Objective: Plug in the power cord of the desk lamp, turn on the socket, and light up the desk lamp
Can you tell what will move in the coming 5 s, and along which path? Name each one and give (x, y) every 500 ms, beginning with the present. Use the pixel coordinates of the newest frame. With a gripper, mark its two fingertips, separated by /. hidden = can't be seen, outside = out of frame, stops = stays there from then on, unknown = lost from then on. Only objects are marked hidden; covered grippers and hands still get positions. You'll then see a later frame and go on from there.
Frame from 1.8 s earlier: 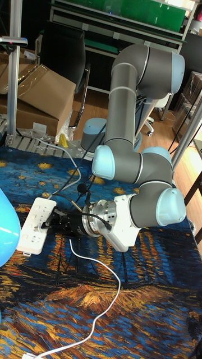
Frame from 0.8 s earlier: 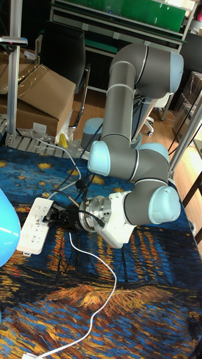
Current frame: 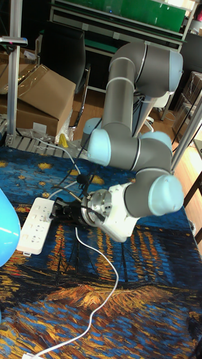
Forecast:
white plug with cord: (49, 216) (53, 225) (55, 228) (60, 224) (65, 223) (62, 222) (60, 221) (65, 220) (70, 220) (73, 219) (73, 220)
black two-finger gripper: (50, 214)/(50, 218) (51, 222)/(53, 227) (52, 225)/(55, 230) (58, 221)/(60, 226) (63, 220)/(65, 225) (59, 220)/(63, 224) (56, 220)/(62, 224) (61, 219)/(68, 222) (67, 219)/(73, 221) (70, 218)/(77, 221) (70, 219)/(76, 221)

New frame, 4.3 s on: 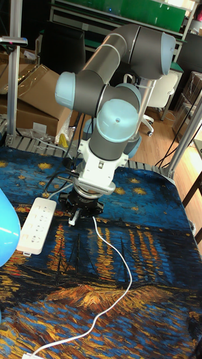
white plug with cord: (73, 219) (73, 220) (73, 220) (70, 221) (59, 222) (52, 222) (46, 222) (41, 223) (38, 226) (36, 228) (36, 231)
black two-finger gripper: (70, 218)/(77, 220) (70, 219)/(76, 221) (69, 219)/(76, 221) (67, 220)/(73, 222) (56, 221)/(62, 223) (49, 221)/(55, 223) (42, 222)/(50, 223) (38, 223)/(45, 225) (35, 226)/(43, 227) (34, 228)/(41, 229) (33, 230)/(40, 231)

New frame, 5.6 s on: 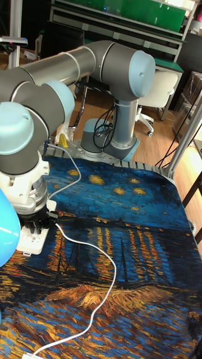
white plug with cord: (35, 233) (35, 233) (35, 233) (35, 234) (35, 234) (35, 235) (35, 235) (35, 235) (35, 235) (34, 237) (33, 239)
white power strip: (37, 226) (37, 226) (37, 226) (36, 226) (36, 226) (36, 226) (36, 226) (36, 226) (36, 226) (35, 227) (33, 229)
black two-finger gripper: (32, 232)/(39, 233) (31, 232)/(39, 233) (31, 232)/(39, 233) (31, 233)/(39, 234) (32, 234)/(39, 235) (32, 235)/(39, 235) (32, 235)/(39, 236) (32, 235)/(39, 236) (32, 236)/(39, 237) (31, 237)/(38, 238) (29, 241)/(35, 242)

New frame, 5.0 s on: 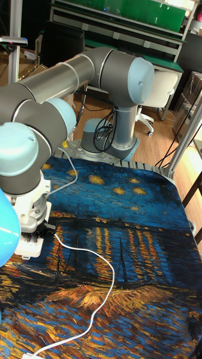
white plug with cord: (33, 239) (31, 239) (29, 237) (28, 237) (28, 236) (28, 236) (27, 236) stops
white power strip: (33, 229) (32, 229) (30, 228) (29, 228) stops
black two-finger gripper: (29, 241)/(35, 242) (27, 241)/(35, 242) (25, 240)/(33, 241) (24, 239)/(32, 240) (24, 239)/(33, 239) (22, 238)/(31, 238) (20, 237)/(26, 238) (17, 236)/(21, 237) (15, 235)/(19, 236) (13, 234)/(16, 235) (12, 233)/(16, 234)

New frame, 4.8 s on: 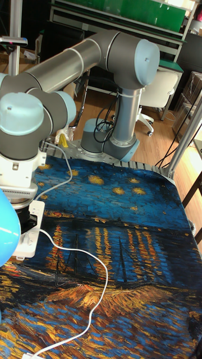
black two-finger gripper: (12, 233)/(15, 234) (14, 234)/(17, 234) (16, 234)/(19, 235) (17, 235)/(20, 236) (17, 237)/(20, 238) (17, 238)/(20, 239) (18, 239)/(21, 239) (18, 239)/(21, 240) (18, 239)/(21, 239) (18, 237)/(21, 238) (18, 234)/(21, 235)

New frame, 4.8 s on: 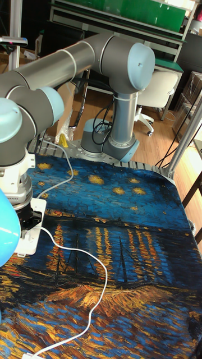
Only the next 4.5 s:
black two-finger gripper: (18, 236)/(21, 237) (18, 232)/(21, 232) (18, 227)/(21, 227) (18, 222)/(21, 222) (22, 217)/(25, 218) (20, 217)/(24, 218) (16, 221)/(19, 221) (14, 226)/(17, 227) (13, 231)/(16, 232) (13, 234)/(16, 235)

